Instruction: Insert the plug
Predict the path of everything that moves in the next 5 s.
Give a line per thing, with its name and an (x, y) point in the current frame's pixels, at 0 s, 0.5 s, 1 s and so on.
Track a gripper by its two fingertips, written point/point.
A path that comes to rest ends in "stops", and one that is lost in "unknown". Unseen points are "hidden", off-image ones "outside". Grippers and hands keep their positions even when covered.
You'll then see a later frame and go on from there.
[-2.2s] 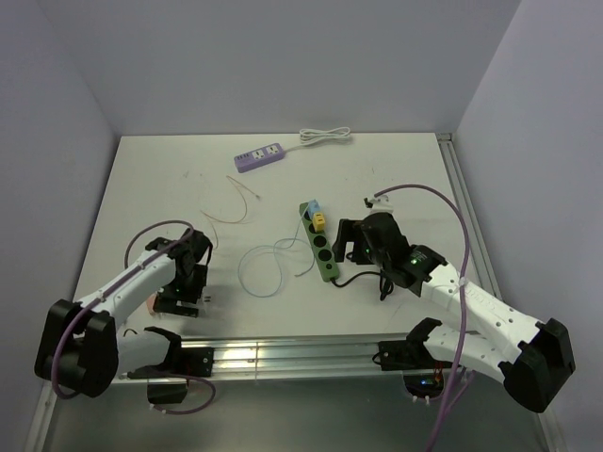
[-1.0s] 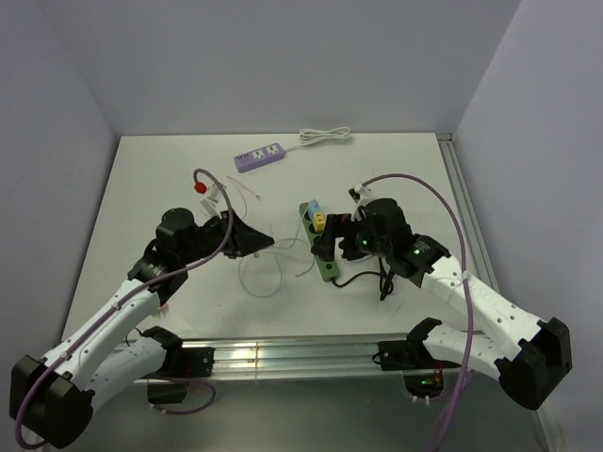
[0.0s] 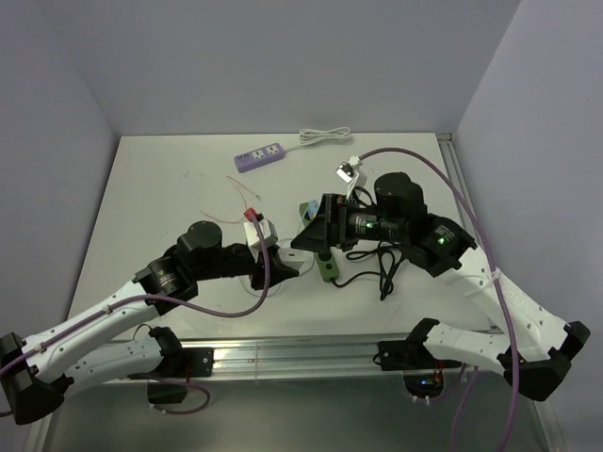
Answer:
white cube adapter: (292, 259) (296, 263) (297, 266) (296, 266) (315, 252) (337, 235) (337, 233) (330, 233) (326, 234) stops
robot's left gripper: (295, 260)/(298, 271) (299, 266)/(303, 277) (296, 269)/(300, 281) (292, 265)/(296, 277) (276, 242)/(298, 269) (207, 232)/(236, 238) (211, 238)/(239, 241) (212, 238)/(240, 242) (215, 237)/(243, 241) stops
robot's right gripper: (292, 243)/(310, 240) (277, 261)/(299, 256) (272, 267)/(291, 263) (272, 267)/(291, 264) (274, 261)/(293, 259) (329, 228)/(351, 228) (327, 230)/(347, 228) (320, 229)/(339, 225) (317, 230)/(336, 226) stops

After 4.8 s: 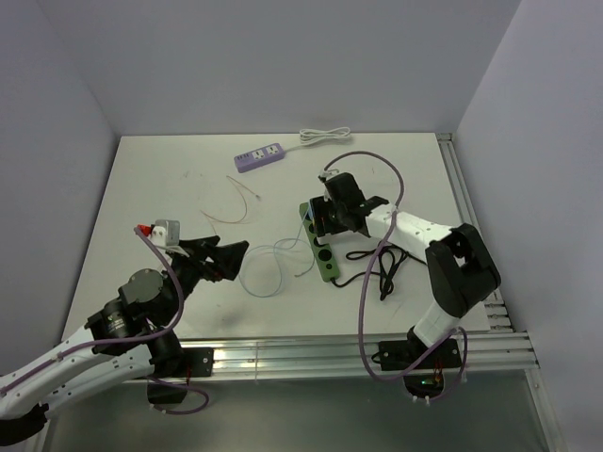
robot's left gripper: (219, 237)/(246, 241) (218, 237)/(245, 241) (217, 239)/(242, 243) (217, 240)/(241, 245) (217, 241)/(241, 245) (219, 241)/(243, 245) (221, 244)/(248, 245) (222, 243)/(253, 238) (199, 219)/(230, 204) (134, 269)/(153, 242) (114, 306)/(123, 276)
robot's right gripper: (317, 231)/(335, 226) (316, 235)/(335, 232) (318, 235)/(337, 234) (316, 234)/(336, 233) (315, 233)/(335, 231) (310, 246)/(337, 241) (314, 248)/(345, 245) (326, 248)/(357, 247) (330, 260)/(359, 261) (326, 266)/(354, 264) (323, 273)/(350, 267)

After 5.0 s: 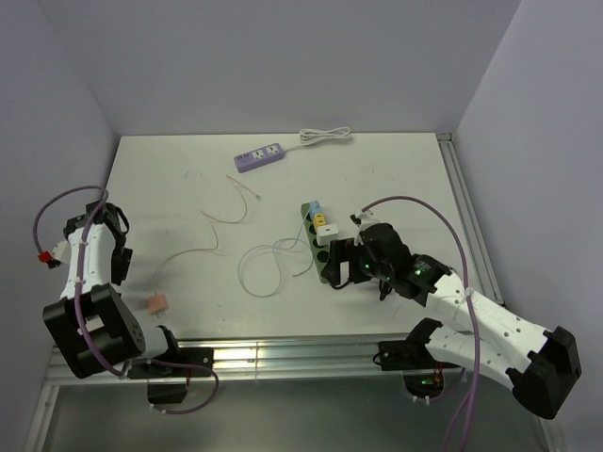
dusty pink cube adapter: hidden hidden hidden hidden hidden (278, 222) (299, 239) (303, 244) (306, 247) (305, 252) (305, 254)
robot's left gripper: (112, 307)/(121, 277) (108, 321)/(111, 293) (115, 324)/(115, 301) (116, 319)/(116, 303) (146, 231)/(153, 214) (274, 225)/(282, 228) (294, 237)/(303, 240) (296, 243)/(304, 244) (300, 251)/(307, 247) (299, 254)/(305, 251) (298, 256)/(304, 252)
robot's right gripper: (322, 273)/(350, 267) (322, 274)/(349, 268) (321, 274)/(349, 268) (322, 274)/(350, 268) (321, 265)/(349, 261) (307, 266)/(326, 256) (310, 241)/(325, 241) (310, 245)/(322, 240) (301, 269)/(311, 254) (307, 261)/(320, 246) (301, 260)/(307, 252)

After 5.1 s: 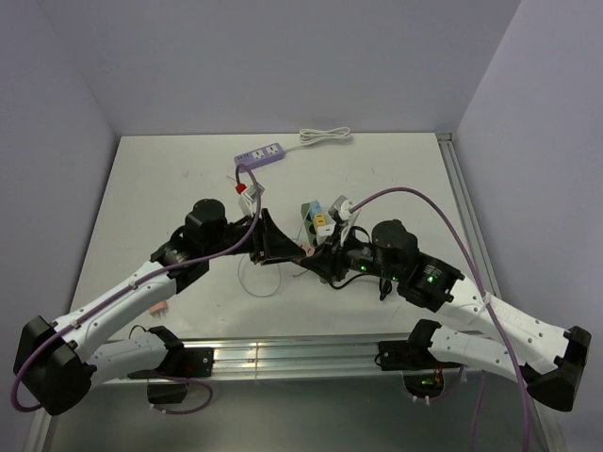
dusty pink cube adapter: (305, 254) (311, 257) (303, 263) (298, 265) (297, 265) (296, 265) (295, 273) (294, 279) (303, 272) (331, 246) hidden
robot's left gripper: (298, 256)/(304, 253) (268, 242)/(277, 245) (275, 255)/(279, 265) (286, 262)/(287, 274) (289, 267)/(289, 274) (289, 266)/(288, 272) (286, 273)/(286, 280) (286, 281)/(285, 288) (285, 272)/(286, 288) (227, 238)/(252, 242) (218, 237)/(243, 241)
robot's right gripper: (301, 261)/(307, 253) (310, 264)/(316, 258) (302, 271)/(307, 264) (296, 274)/(300, 267) (295, 273)/(299, 267) (294, 273)/(297, 266) (294, 281)/(305, 266) (295, 292)/(299, 278) (291, 282)/(295, 276) (327, 251)/(336, 249) (327, 250)/(336, 249)

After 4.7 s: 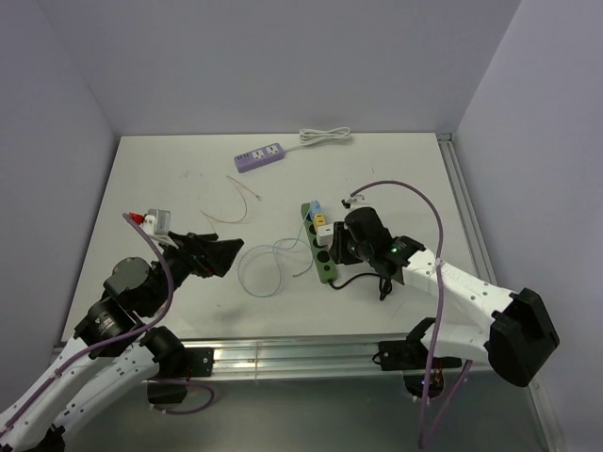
robot's left gripper: (217, 235)/(241, 239) (219, 237)/(244, 241) (220, 238)/(245, 241) (222, 238)/(247, 241) (222, 238)/(247, 242) (222, 239)/(247, 242) (223, 237)/(251, 235) (218, 245)/(248, 231) (225, 229)/(256, 215) (204, 254)/(234, 234) (157, 294)/(176, 267)
robot's right gripper: (331, 252)/(340, 251) (326, 249)/(335, 248) (324, 253)/(333, 252) (325, 254)/(334, 253) (323, 256)/(332, 254) (316, 257)/(333, 255) (305, 248)/(336, 242) (321, 255)/(350, 248) (328, 261)/(359, 255) (322, 249)/(353, 254) (307, 250)/(338, 254)

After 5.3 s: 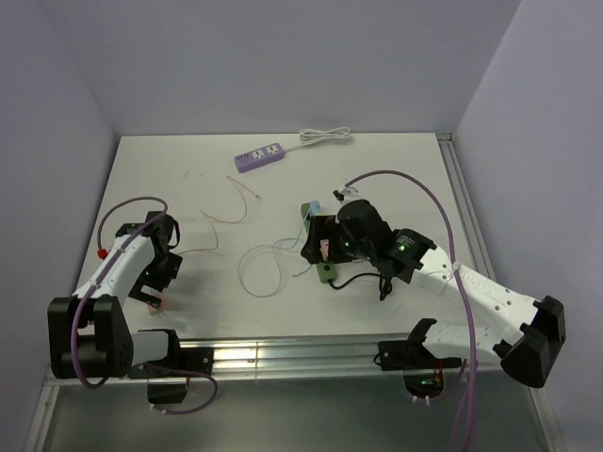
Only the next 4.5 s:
salmon charger with thin cable: (156, 303) (156, 303) (156, 303) (156, 303) (153, 298) (171, 265) (207, 212) (230, 220) (243, 227) (253, 233)
robot's left gripper: (156, 307)/(171, 279) (148, 309)/(157, 276) (153, 321)/(156, 291) (155, 322)/(156, 295) (155, 311)/(157, 296) (157, 267)/(165, 251) (203, 220)/(213, 215) (228, 227)/(236, 229) (243, 234)/(254, 240) (247, 232)/(259, 239)
robot's right gripper: (303, 252)/(333, 249) (302, 275)/(326, 265) (306, 277)/(328, 264) (307, 277)/(329, 265) (307, 277)/(329, 266) (299, 263)/(323, 254) (278, 246)/(299, 238) (260, 209)/(280, 199) (250, 205)/(276, 204) (241, 229)/(265, 229)

